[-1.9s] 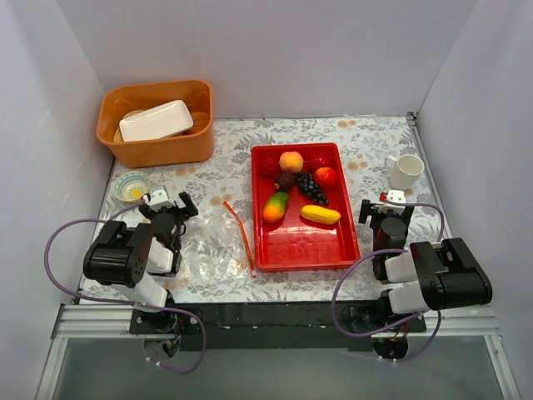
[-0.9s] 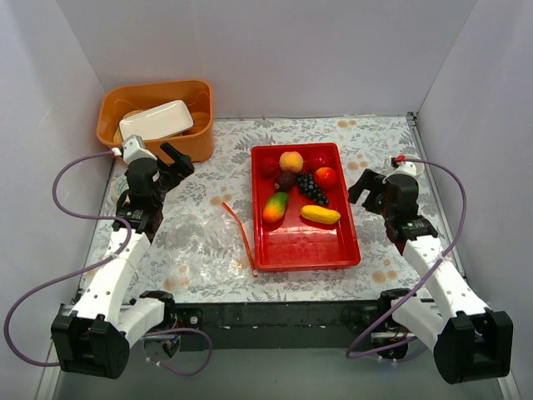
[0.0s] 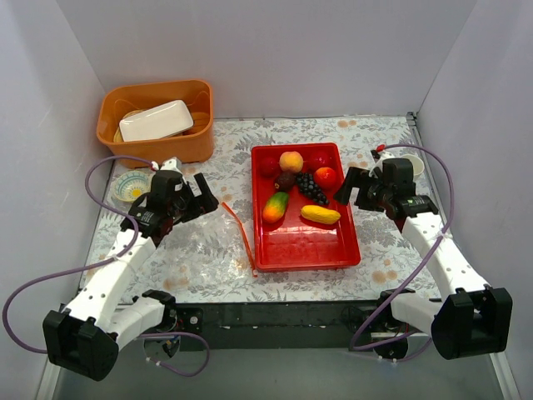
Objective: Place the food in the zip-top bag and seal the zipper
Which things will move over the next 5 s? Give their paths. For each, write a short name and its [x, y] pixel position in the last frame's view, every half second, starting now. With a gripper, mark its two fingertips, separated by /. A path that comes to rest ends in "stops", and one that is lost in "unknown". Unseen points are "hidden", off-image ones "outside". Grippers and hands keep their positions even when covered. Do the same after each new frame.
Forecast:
clear zip-top bag with orange zipper: [208, 248] [208, 248] [208, 248] [208, 248] [208, 248] [208, 248] [208, 248] [208, 249] [205, 244] [202, 237] [201, 233]
robot's left gripper: [190, 212]/[217, 201] [207, 226]/[235, 217] [213, 230]/[241, 220] [184, 213]/[211, 196] [153, 226]/[175, 204] [162, 237]/[183, 216] [166, 234]/[182, 217] [171, 231]/[179, 222] [174, 226]/[175, 225] [152, 221]/[153, 220] [142, 211]/[163, 189]
robot's right gripper: [335, 196]/[358, 200] [327, 197]/[349, 200] [325, 200]/[347, 203] [290, 196]/[308, 193] [237, 195]/[252, 189] [230, 204]/[244, 198] [227, 207]/[241, 201] [224, 215]/[234, 210] [230, 215]/[230, 215] [230, 187]/[230, 187] [225, 188]/[229, 188]

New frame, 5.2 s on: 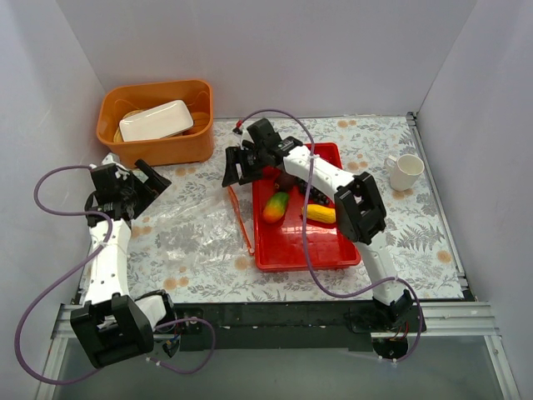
clear zip-top bag with orange zipper: [201, 231] [201, 231] [201, 231] [201, 231] [201, 231] [201, 231] [201, 231] [201, 231] [200, 230] [204, 221] [208, 215]
red plastic tray: [303, 207] [303, 207] [307, 207] [314, 207] stops
yellow corn cob: [321, 214] [321, 214] [324, 213] [330, 211] stops
green-orange mango: [276, 208] [276, 208] [278, 208] [285, 210] stops
robot's left gripper: [149, 201]/[169, 181] [189, 202]/[211, 189] [205, 210]/[228, 198] [213, 216]/[236, 204] [220, 217]/[245, 206] [222, 216]/[246, 208] [230, 218]/[244, 214] [232, 222]/[241, 220] [236, 220]/[237, 220] [236, 201]/[237, 201] [238, 201]/[239, 201]
robot's right gripper: [223, 184]/[239, 183] [283, 185]/[303, 185] [322, 199]/[343, 201] [331, 198]/[351, 200] [310, 176]/[328, 177] [298, 179]/[316, 179] [302, 177]/[321, 178] [302, 179]/[321, 180] [298, 186]/[316, 186] [282, 192]/[298, 192] [253, 200]/[265, 199]

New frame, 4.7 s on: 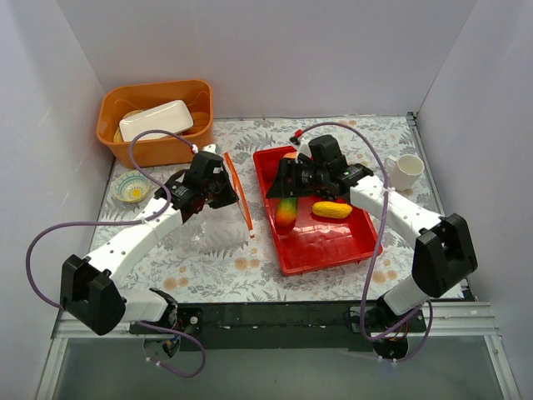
robot's left gripper: [236, 198]/[238, 197] [239, 202]/[240, 202] [239, 201]/[240, 201] [222, 201]/[223, 201] [204, 197]/[205, 197] [210, 198]/[226, 194] [222, 204]/[238, 200] [222, 206]/[237, 203] [224, 209]/[236, 206] [223, 210]/[226, 210] [205, 208]/[206, 208]
robot's right gripper: [266, 195]/[280, 195] [246, 195]/[258, 194] [243, 197]/[249, 197] [243, 198]/[243, 198] [240, 203]/[240, 203] [235, 203]/[235, 203] [233, 203]/[233, 203] [233, 202]/[233, 202] [233, 202]/[233, 202] [234, 201]/[234, 201] [238, 202]/[238, 202]

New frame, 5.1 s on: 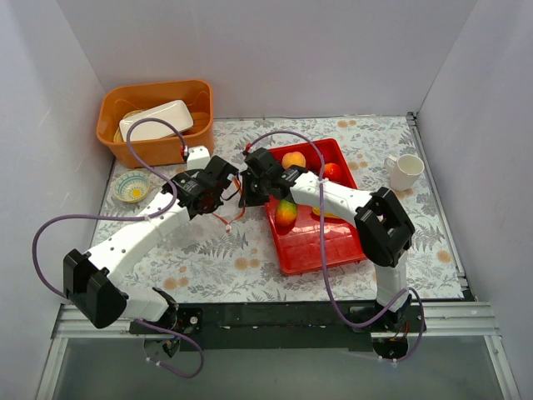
bunch of dark grapes: hidden [319, 186] [319, 186] [319, 186] [317, 187] [311, 189] [306, 182] [288, 188] [264, 195] [250, 201] [244, 201]
robot's left gripper: [203, 202]/[204, 201] [209, 204]/[210, 204] [215, 203]/[217, 203] [225, 205]/[226, 205] [227, 206]/[228, 206] [227, 206]/[228, 206] [226, 206]/[227, 206] [227, 206]/[228, 206] stops
robot's right gripper: [240, 205]/[240, 205] [241, 192]/[255, 190] [299, 180]/[318, 179] [310, 191]/[328, 186] [309, 192]/[323, 188] [305, 191]/[309, 190] [303, 179]/[307, 178] [284, 185]/[287, 185] [255, 193]/[258, 193] [245, 199]/[247, 199] [240, 192]/[243, 193]

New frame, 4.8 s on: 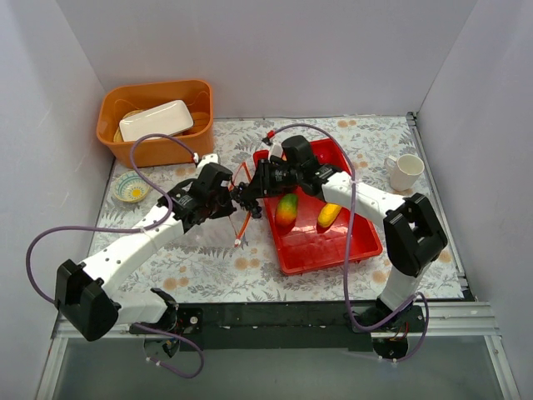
clear zip-top bag with orange zipper: [208, 212] [208, 214] [210, 214] [209, 214] [208, 215] [208, 215] [207, 215] [206, 214] [204, 214] [200, 213] [197, 213]
bunch of dark grapes: [247, 200] [242, 202] [242, 204] [237, 209] [232, 216] [227, 223] [225, 224] [224, 224] [221, 222] [216, 222] [212, 221]
robot's left gripper: [229, 207]/[230, 206] [233, 208]/[234, 208] [233, 211]/[234, 211] [233, 207]/[234, 206] [222, 201]/[223, 201] [220, 198]/[221, 198] [220, 198]/[221, 197] [218, 197]/[220, 197] [213, 198]/[214, 198] [204, 195]/[205, 195] [201, 194]/[202, 193]
robot's right gripper: [243, 196]/[245, 196] [236, 196]/[239, 197] [232, 192]/[239, 194] [240, 202]/[252, 202] [257, 208]/[268, 208] [246, 217]/[258, 219] [245, 218]/[257, 221] [248, 219]/[260, 222] [243, 221]/[255, 224] [237, 218]/[250, 221] [238, 219]/[240, 220]

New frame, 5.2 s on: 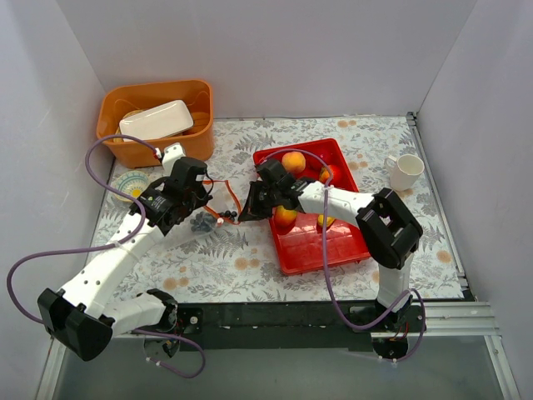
clear zip-top bag with orange zipper: [196, 212] [200, 200] [206, 192] [208, 194] [187, 187] [184, 198] [198, 203] [212, 207] stops
bunch of dark grapes: [210, 221] [208, 204] [208, 206] [207, 208] [187, 211] [176, 222] [187, 224] [199, 226] stops
robot's left gripper: [200, 194]/[202, 193] [199, 193]/[200, 193] [196, 189]/[198, 189] [192, 186]/[194, 185] [168, 167]/[170, 166] [188, 192]/[189, 192] [210, 192]/[211, 191] [219, 195]/[220, 195] stops
robot's right gripper: [239, 219]/[239, 219] [222, 177]/[222, 177] [235, 191]/[235, 191] [238, 192]/[238, 192] [207, 178]/[207, 178] [228, 209]/[228, 209] [241, 195]/[251, 194] [289, 204]/[306, 206] [318, 212]/[341, 216] [321, 217]/[339, 220] [324, 219]/[329, 220]

